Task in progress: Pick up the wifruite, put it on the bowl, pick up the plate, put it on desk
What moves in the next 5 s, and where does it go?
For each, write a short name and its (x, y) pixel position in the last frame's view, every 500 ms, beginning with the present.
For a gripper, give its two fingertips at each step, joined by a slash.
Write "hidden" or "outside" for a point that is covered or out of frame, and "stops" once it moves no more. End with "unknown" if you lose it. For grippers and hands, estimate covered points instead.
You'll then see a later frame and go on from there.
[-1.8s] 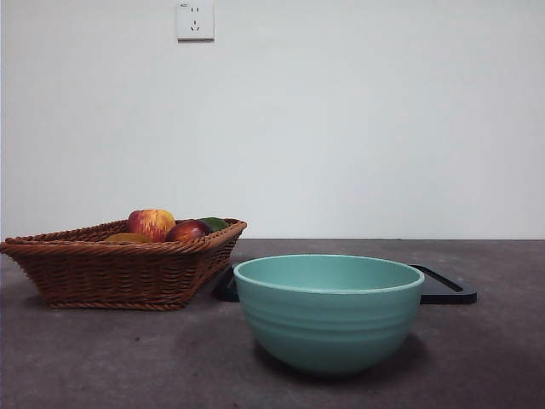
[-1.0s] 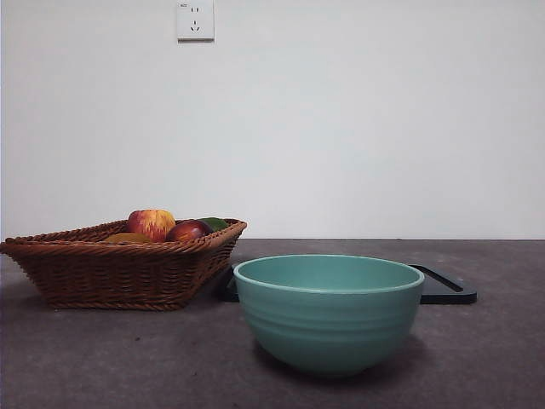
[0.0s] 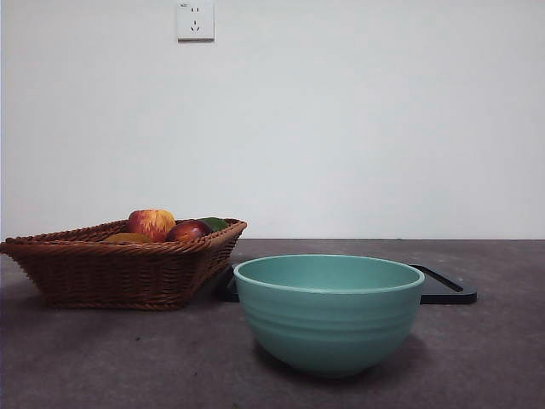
brown kiwifruit: (127, 253) (127, 253) (127, 253) (127, 253) (132, 216) (198, 169) (295, 219) (320, 298) (330, 309) stops
left gripper: outside outside outside (92, 218)/(153, 214) (103, 217)/(157, 218) (168, 163)/(228, 167) (260, 214)/(331, 218) (284, 289)/(349, 300) (292, 294)/(352, 302) outside (34, 48)/(37, 43)

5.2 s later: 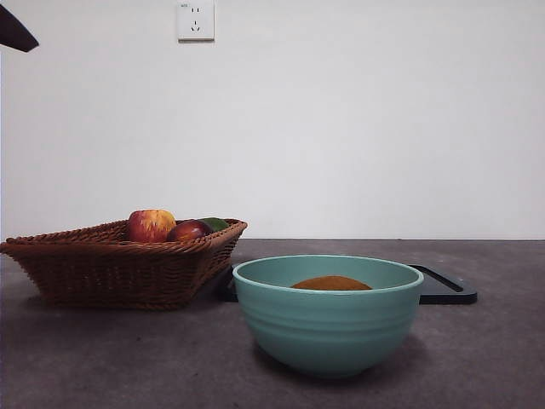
brown kiwifruit: (330, 309) (330, 309) (330, 309) (331, 309) (332, 309) hidden hidden (330, 244) hidden hidden hidden
teal ribbed bowl: (327, 314) (327, 314) (327, 314) (327, 314) (323, 299) (303, 240) (320, 200) (327, 246) (327, 258) stops
right gripper: outside outside (451, 132)/(510, 188) (380, 262)/(423, 270) (375, 270)/(389, 271) (355, 209)/(366, 212) (360, 179)/(369, 182) (362, 230)/(370, 232) (356, 234)/(377, 238) (367, 148)/(400, 155) (428, 48)/(453, 59)

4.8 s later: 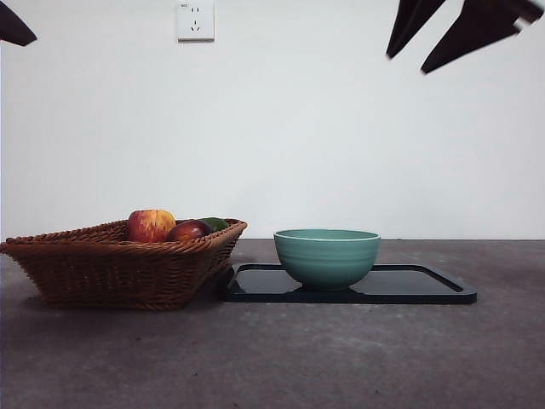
left gripper: (32, 42)/(35, 38) (32, 42)/(35, 38) (32, 42)/(35, 38) (59, 44)/(63, 39) (167, 69)/(189, 47) (268, 134)/(302, 111) (305, 209)/(336, 204) (320, 243)/(348, 242) (321, 253)/(347, 252) (319, 239)/(345, 238) (300, 129)/(334, 127)
right gripper: (389, 57)/(424, 72) (475, 36)/(488, 44) (498, 26)/(507, 32) (499, 25)/(508, 31) (512, 14)/(522, 20) outside outside outside outside outside outside

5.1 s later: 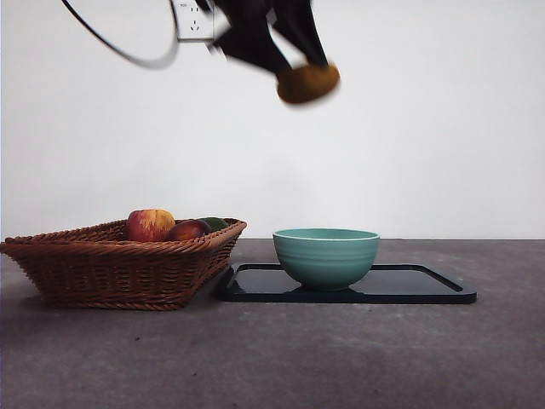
brown kiwifruit: (307, 83) hidden (116, 105) (125, 218) (127, 255) stops
left gripper: (288, 74)/(325, 67) outside (91, 91)/(141, 92) (106, 205)/(150, 206) (105, 233)/(151, 232) (97, 148)/(145, 126) (95, 59)/(127, 16) (74, 42)/(88, 25) (64, 33)/(68, 29) stops
right gripper: outside outside outside outside outside outside outside outside (438, 83)/(468, 94) (357, 186)/(405, 200) (351, 243)/(384, 249)

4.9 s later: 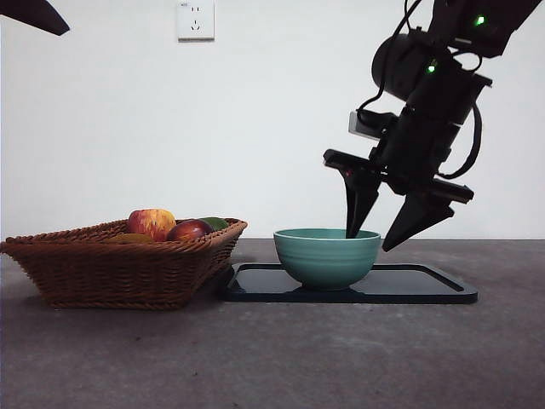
teal ribbed bowl: (327, 258) (330, 256) (345, 147) (356, 123) (347, 244) (333, 302) (330, 309) stops
left gripper: (64, 33)/(68, 29) (64, 33)/(68, 29) (64, 33)/(68, 29) (62, 35)/(67, 30) (60, 36)/(65, 31) (59, 36)/(64, 31) (59, 36)/(64, 31) (58, 37)/(64, 32) (57, 37)/(63, 32) (66, 17)/(72, 12) (69, 10)/(76, 4)
right gripper: (349, 243)/(385, 250) (368, 241)/(376, 243) (390, 130)/(399, 133) (406, 97)/(421, 103) (393, 215)/(409, 216) (381, 273)/(397, 273) (367, 261)/(415, 266) (390, 140)/(447, 168) (418, 26)/(464, 98) (437, 36)/(453, 62) (431, 34)/(441, 48)

